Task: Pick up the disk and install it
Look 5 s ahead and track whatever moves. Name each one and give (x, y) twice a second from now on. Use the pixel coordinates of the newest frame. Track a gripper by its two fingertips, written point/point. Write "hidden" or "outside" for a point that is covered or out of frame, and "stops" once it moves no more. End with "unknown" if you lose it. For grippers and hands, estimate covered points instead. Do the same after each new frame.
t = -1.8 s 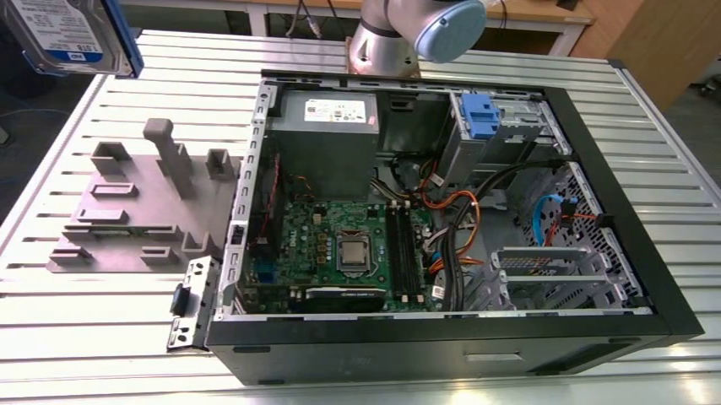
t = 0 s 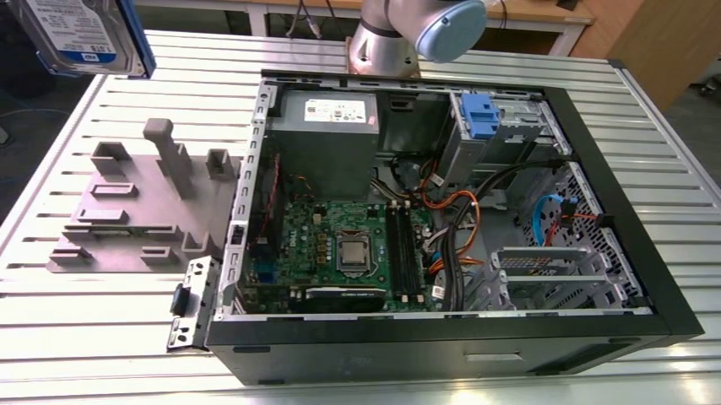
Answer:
hard disk in blue caddy: (75, 8) (79, 8) (79, 9) (80, 10) (86, 11) (92, 11) (98, 11) (99, 12) (99, 13) (99, 15) (107, 15)

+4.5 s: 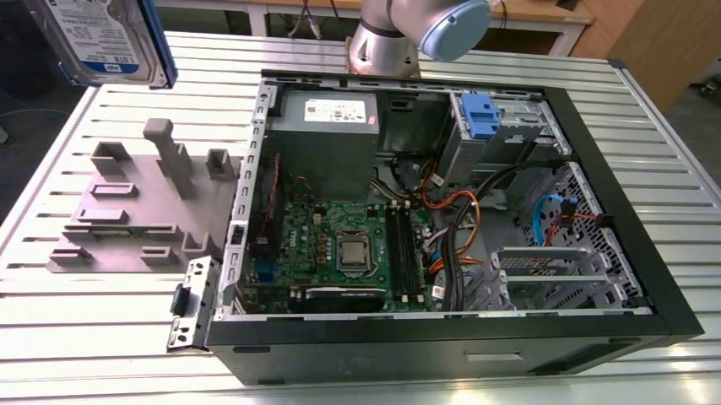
hard disk in blue caddy: (99, 15) (107, 15) (117, 16) (126, 16) (134, 17) (141, 18) (147, 18) (154, 19) (159, 19) stops

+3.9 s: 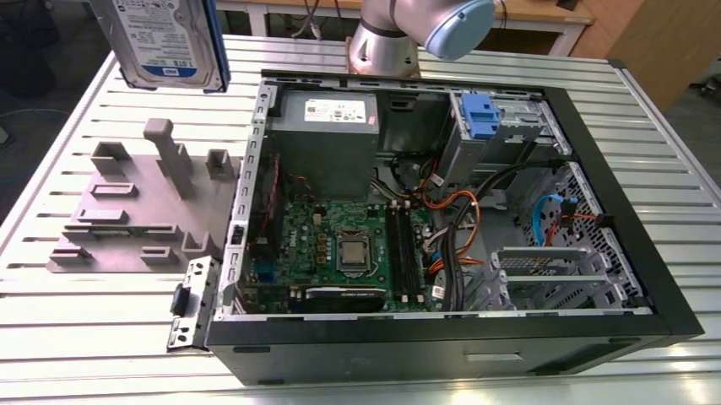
hard disk in blue caddy: (159, 19) (161, 20) (162, 21) (164, 21) (166, 22) (167, 25) (168, 30) (169, 34) (169, 39) (170, 43) (178, 44)

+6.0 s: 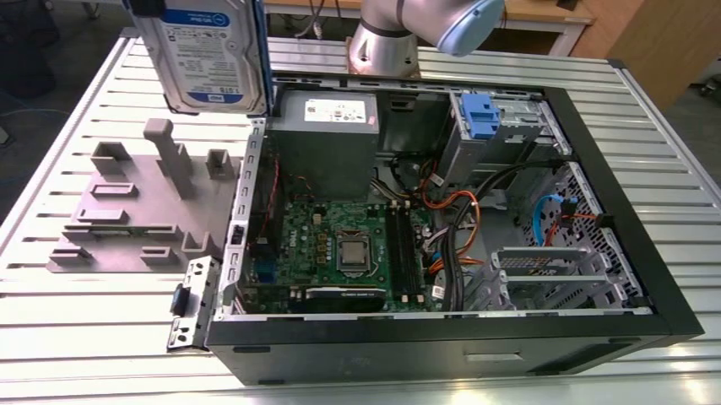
hard disk in blue caddy: (206, 46) (215, 47) (224, 48) (234, 49) (243, 49) (252, 51) (262, 52) (271, 53) (281, 54) (290, 55) (297, 56)
black robot gripper: (149, 15)/(153, 6) (159, 16)/(164, 6) (170, 17)/(174, 7) (180, 18)/(185, 8) (191, 19)/(195, 9) (201, 20)/(206, 10) (212, 22)/(216, 11) (223, 24)/(227, 13) (234, 25)/(237, 14) (243, 26)/(247, 15) (252, 27)/(255, 15)

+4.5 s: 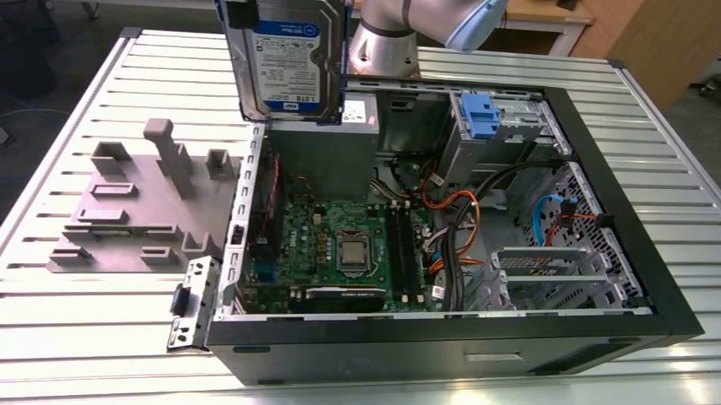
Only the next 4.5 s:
hard disk in blue caddy: (290, 55) (297, 56) (304, 57) (312, 57) (314, 58) (316, 59) (322, 61) (336, 64) (350, 67) (364, 70)
black robot gripper: (243, 26)/(247, 15) (252, 27)/(255, 15) (261, 27)/(263, 16) (269, 28)/(272, 17) (271, 29)/(274, 18) (274, 30)/(276, 19) (281, 32)/(283, 20) (297, 35)/(299, 24) (313, 38)/(314, 27) (328, 41)/(330, 30)

